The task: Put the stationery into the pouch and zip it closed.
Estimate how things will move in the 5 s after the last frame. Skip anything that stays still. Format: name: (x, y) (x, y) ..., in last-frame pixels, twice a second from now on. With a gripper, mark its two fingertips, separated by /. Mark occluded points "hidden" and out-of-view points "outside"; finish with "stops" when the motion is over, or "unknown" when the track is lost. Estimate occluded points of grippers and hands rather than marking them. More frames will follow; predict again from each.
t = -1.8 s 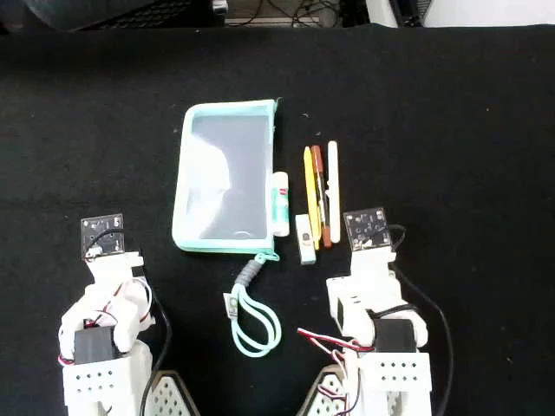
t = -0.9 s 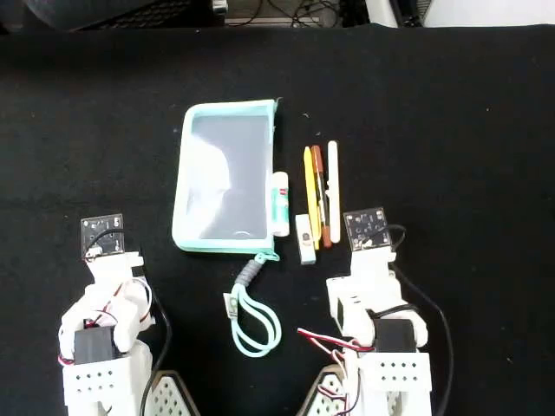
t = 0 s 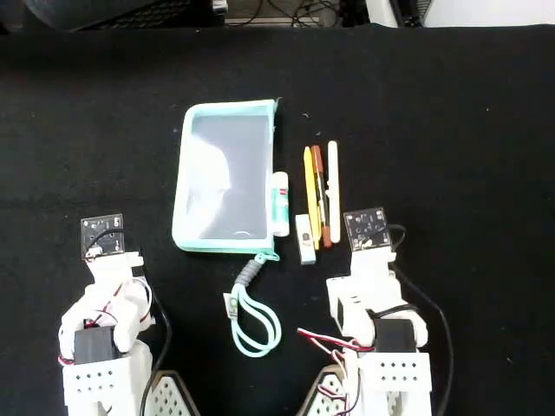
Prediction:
right gripper: (356, 268)/(365, 267) (356, 268)/(365, 267) (354, 267)/(363, 266) (283, 270)/(290, 266) (270, 250)/(284, 243) (273, 223)/(297, 211) (265, 205)/(319, 175) (252, 232)/(300, 208) (244, 251)/(288, 230) (246, 258)/(290, 236) (244, 268)/(287, 245)

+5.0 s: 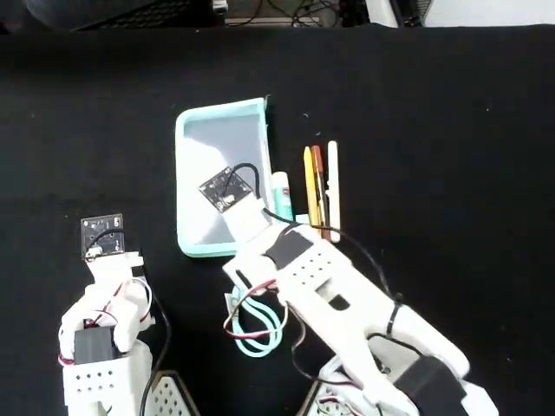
mint translucent zipper pouch: (224, 178) (213, 174) (212, 175) (211, 176) (211, 176) (211, 176) (203, 168) (192, 157) stops
white and green glue stick: (283, 204) (287, 190) hidden hidden (284, 184) hidden hidden (274, 166) stops
right gripper: (244, 268)/(287, 245) (252, 263)/(295, 240) (258, 260)/(299, 240) (264, 257)/(303, 239) (254, 263)/(292, 244) (265, 257)/(300, 239) (255, 249)/(287, 232) (245, 240)/(274, 223) (237, 241)/(266, 223) (232, 243)/(261, 225) (252, 245)/(277, 230)

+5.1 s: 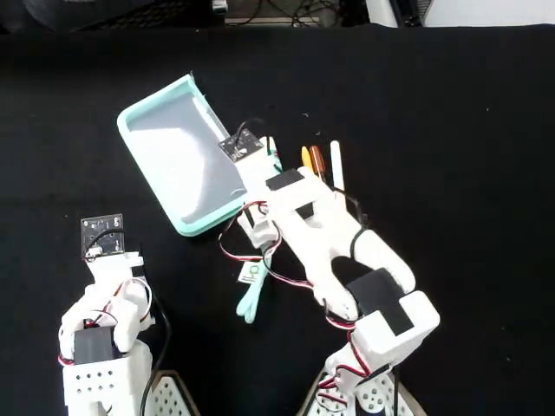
mint translucent zipper pouch: (189, 154) (190, 155) (191, 156) (191, 158) (190, 158) (186, 152) (176, 143) (165, 134) (172, 151) (176, 169) (172, 174)
left gripper: (116, 279)/(125, 279) (116, 279)/(125, 279) (116, 279)/(125, 279) (116, 279)/(125, 279) (112, 195)/(117, 195) (153, 177)/(158, 177) (168, 171)/(175, 172) (183, 166)/(192, 168) (165, 162)/(172, 163) (132, 162)/(149, 158) (107, 166)/(139, 158)
right gripper: (258, 245)/(281, 231) (265, 249)/(283, 237) (268, 249)/(282, 240) (268, 239)/(281, 231) (265, 226)/(277, 218) (252, 198)/(265, 190) (234, 184)/(247, 175) (216, 170)/(229, 161) (195, 161)/(209, 151) (175, 181)/(189, 169) (176, 217)/(188, 203)

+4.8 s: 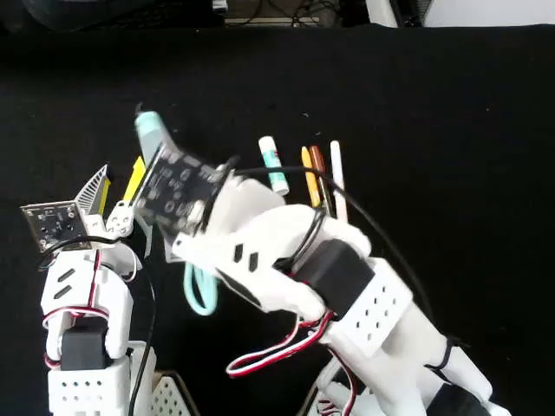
mint translucent zipper pouch: (172, 175) (173, 172) (169, 174) (154, 182) (154, 170) (154, 179) (154, 178) (155, 177) (156, 177) (158, 173) (165, 161)
left gripper: (108, 165)/(140, 157) (105, 167)/(138, 158) (109, 172)/(144, 163) (122, 181)/(162, 172) (119, 176)/(157, 176) (123, 177)/(163, 180) (129, 174)/(171, 181) (147, 170)/(183, 179) (151, 174)/(185, 182) (151, 172)/(172, 178) (147, 170)/(154, 172)
right gripper: (165, 217)/(178, 204) (194, 217)/(204, 203) (209, 207)/(219, 193) (206, 185)/(214, 169) (201, 165)/(208, 149) (199, 166)/(206, 150) (199, 166)/(206, 150) (199, 166)/(206, 150) (199, 166)/(207, 150) (198, 166)/(206, 150) (192, 171)/(200, 155)

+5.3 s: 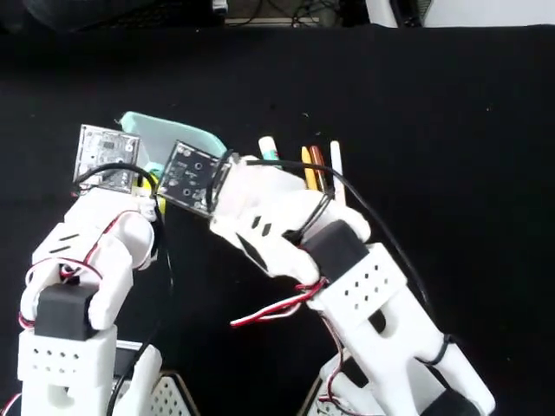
mint translucent zipper pouch: (171, 153) (212, 176) (215, 179) (222, 180) (227, 185) (214, 183) (203, 183) (204, 189) (174, 193) (160, 196) (164, 197)
white and green glue stick: (274, 166) (297, 166) stops
left gripper: (145, 171)/(152, 172) (141, 172)/(148, 173) (144, 172)/(151, 173) (163, 172)/(171, 172) (174, 188)/(181, 190) (155, 187)/(162, 189) (143, 187)/(149, 188) (146, 190)/(153, 192) (115, 188)/(122, 189) (95, 179)/(102, 180) (103, 181)/(110, 182)
right gripper: (187, 177)/(196, 162) (271, 201)/(281, 186) (270, 203)/(283, 188) (271, 203)/(284, 188) (271, 204)/(284, 189) (276, 202)/(289, 187) (285, 200)/(305, 181) (281, 206)/(308, 184) (294, 189)/(325, 173) (300, 196)/(333, 180) (302, 204)/(335, 189)

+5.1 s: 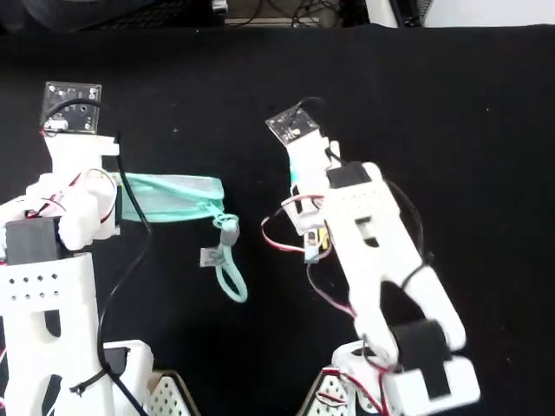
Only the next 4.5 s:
light blue eraser: (311, 238) (312, 239) (313, 242) (312, 254) (308, 270) (306, 263) (288, 230) (234, 197) (196, 187) (168, 198)
white pen: (339, 191) (344, 191) (351, 190) stops
right gripper: (303, 205)/(336, 191) (300, 216)/(336, 201) (300, 226)/(339, 212) (297, 236)/(335, 219) (290, 261)/(325, 244) (294, 257)/(310, 248) (272, 224)/(289, 212) (213, 187)/(228, 167) (176, 180)/(189, 160) (147, 193)/(159, 172)

